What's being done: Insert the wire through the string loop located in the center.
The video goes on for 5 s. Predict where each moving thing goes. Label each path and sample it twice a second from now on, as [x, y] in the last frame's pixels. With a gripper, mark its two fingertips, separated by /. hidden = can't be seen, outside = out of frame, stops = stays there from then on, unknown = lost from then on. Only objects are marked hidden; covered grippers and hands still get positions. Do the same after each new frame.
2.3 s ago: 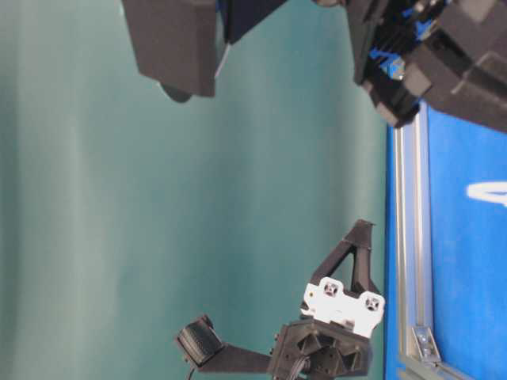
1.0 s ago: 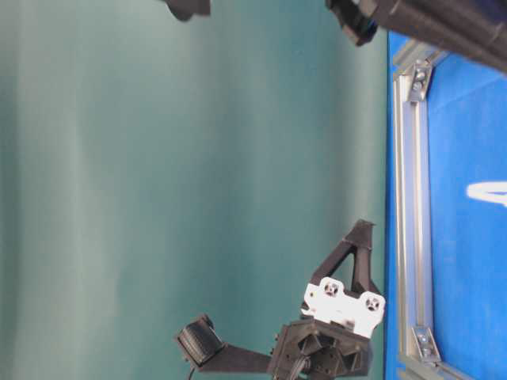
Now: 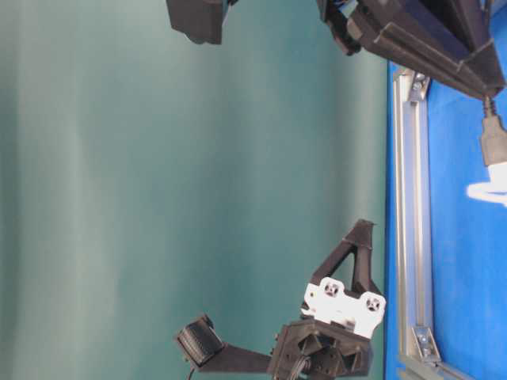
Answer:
black USB cable: [494, 138] [494, 138] [494, 138] [494, 138] [488, 148] [494, 195] [500, 219] [501, 223] stops
left gripper: [367, 222]/[364, 221] [367, 222]/[364, 221] [367, 222]/[364, 221] [367, 222]/[364, 221] [368, 221]/[365, 220] [363, 216]/[360, 216] [363, 216]/[360, 215] [363, 216]/[360, 215] [387, 219]/[383, 217] [410, 235]/[403, 232] [424, 247]/[415, 243]
right gripper: [494, 92]/[487, 96] [494, 92]/[487, 96] [494, 92]/[486, 96] [494, 92]/[486, 96] [489, 105]/[480, 110] [497, 158]/[489, 162] [501, 180]/[493, 184] stops

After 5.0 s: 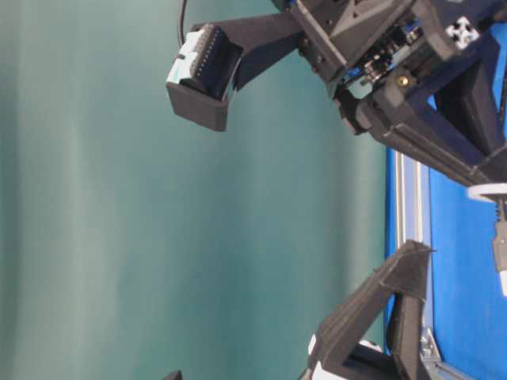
left gripper: [424, 247]/[415, 243] [434, 249]/[413, 242] [454, 256]/[420, 245] [477, 264]/[436, 249] [500, 265]/[486, 243] [505, 265]/[501, 240] [505, 263]/[500, 238] [505, 258]/[500, 239] [505, 253]/[501, 245] stops
right gripper: [504, 183]/[496, 187] [504, 183]/[496, 187] [505, 183]/[496, 187] [505, 183]/[497, 187] [505, 183]/[497, 187] [505, 183]/[497, 187] [505, 183]/[497, 187] [505, 183]/[497, 187] [505, 182]/[498, 186] [505, 181]/[499, 185] [505, 162]/[498, 180]

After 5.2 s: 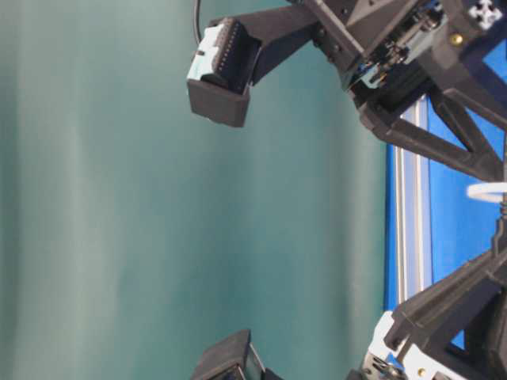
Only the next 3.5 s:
right gripper: [505, 154]/[497, 178] [505, 153]/[499, 178] [505, 153]/[501, 178] [505, 152]/[501, 178] [505, 150]/[505, 177] [505, 150]/[505, 177] [505, 149]/[497, 176] [505, 148]/[455, 170]

